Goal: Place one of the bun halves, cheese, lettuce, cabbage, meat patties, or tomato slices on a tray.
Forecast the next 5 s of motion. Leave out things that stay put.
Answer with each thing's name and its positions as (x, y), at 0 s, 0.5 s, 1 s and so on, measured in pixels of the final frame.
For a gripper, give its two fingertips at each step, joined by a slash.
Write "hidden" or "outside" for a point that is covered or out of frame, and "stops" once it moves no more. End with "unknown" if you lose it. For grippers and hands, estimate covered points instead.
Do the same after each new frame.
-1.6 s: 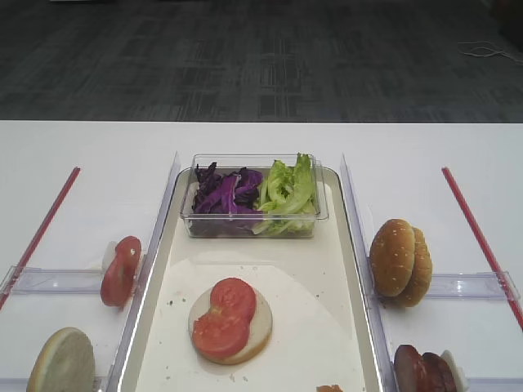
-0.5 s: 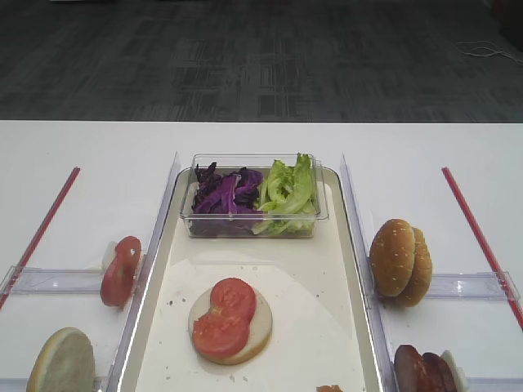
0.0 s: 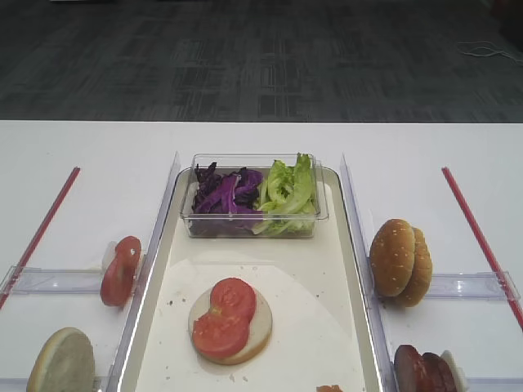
robot's right gripper: outside outside outside outside outside (508, 245)/outside (425, 312)/(511, 321) (412, 322)/(497, 330) (386, 321)/(464, 325) (391, 362)/(465, 365) (371, 352)/(433, 358)

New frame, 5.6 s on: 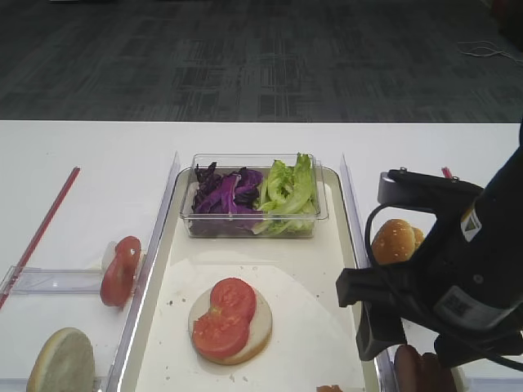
round pink meat patty: (410, 375) (410, 375) (410, 375) hidden hidden hidden (412, 378) (411, 372) (404, 361) (378, 350) (335, 344)
robot's right gripper: (367, 353)/(428, 360) (348, 377)/(408, 381) (349, 385)/(406, 388) (374, 385)/(400, 386) (391, 389)/(404, 388) (394, 389)/(407, 389) (404, 389)/(417, 389) (407, 380)/(420, 380) (403, 369)/(417, 369) (380, 358)/(392, 359) (346, 339)/(357, 341)

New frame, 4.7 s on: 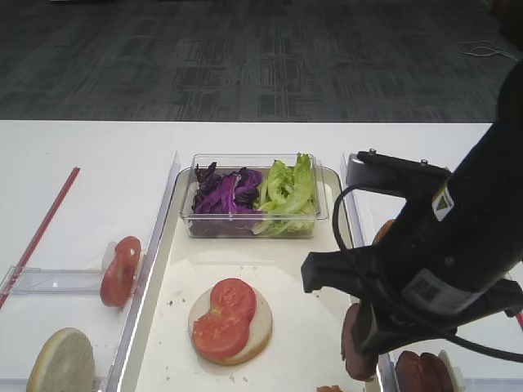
round pink meat patty: (360, 341) (316, 345) (273, 336) (244, 309) (222, 298) (221, 299) (225, 301) (229, 303) (233, 305) (236, 306) (237, 306)
robot's right gripper: (357, 346)/(369, 348) (327, 335)/(338, 337) (274, 342)/(285, 344) (246, 309)/(255, 313) (220, 291)/(229, 295) (218, 295)/(226, 299) (227, 294)/(235, 298) (233, 298)/(241, 302) (233, 299)/(248, 305) (235, 307)/(263, 317) (244, 294)/(274, 301)

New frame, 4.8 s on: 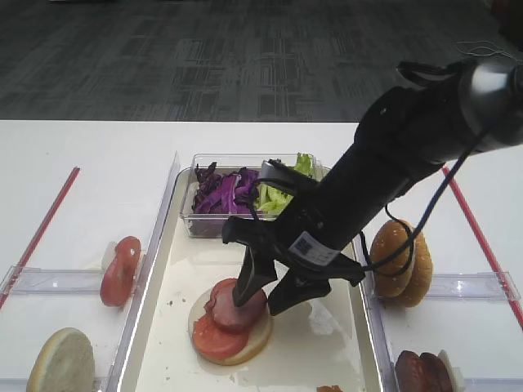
robot's right gripper: (236, 300)/(265, 309) (259, 283)/(290, 287) (285, 246)/(317, 247) (287, 206)/(319, 206) (300, 191)/(333, 189) (393, 169)/(427, 170) (503, 145)/outside outside outside outside outside

